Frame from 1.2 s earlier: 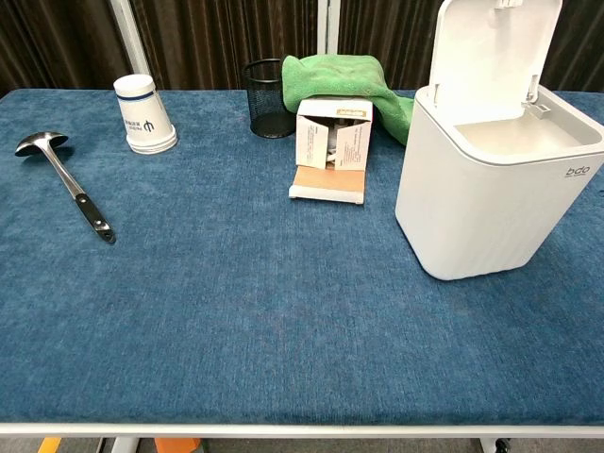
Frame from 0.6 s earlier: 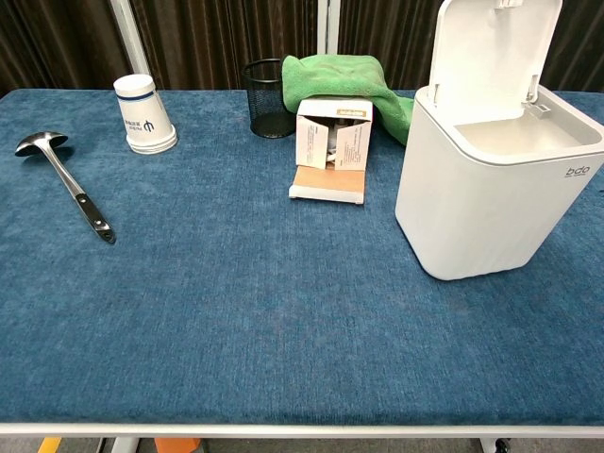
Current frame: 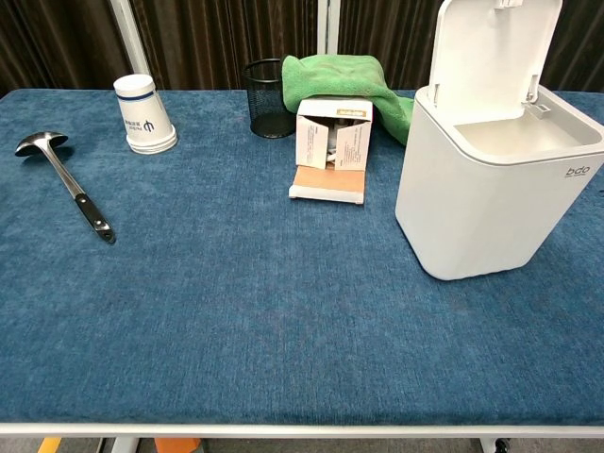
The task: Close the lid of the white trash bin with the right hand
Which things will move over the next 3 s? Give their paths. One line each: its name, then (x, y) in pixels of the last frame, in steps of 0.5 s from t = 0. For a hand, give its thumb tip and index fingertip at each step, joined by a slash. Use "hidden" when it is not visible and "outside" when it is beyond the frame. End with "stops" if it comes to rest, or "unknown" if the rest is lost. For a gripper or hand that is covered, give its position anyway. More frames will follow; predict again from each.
white trash bin lid: (491, 55) (491, 54) (495, 55) (508, 75) (514, 112) (509, 121) (510, 120)
right black robot hand: outside outside (575, 16)/(553, 12) (578, 55)/(547, 56) (554, 109)/(510, 117) (552, 125)/(511, 133) outside

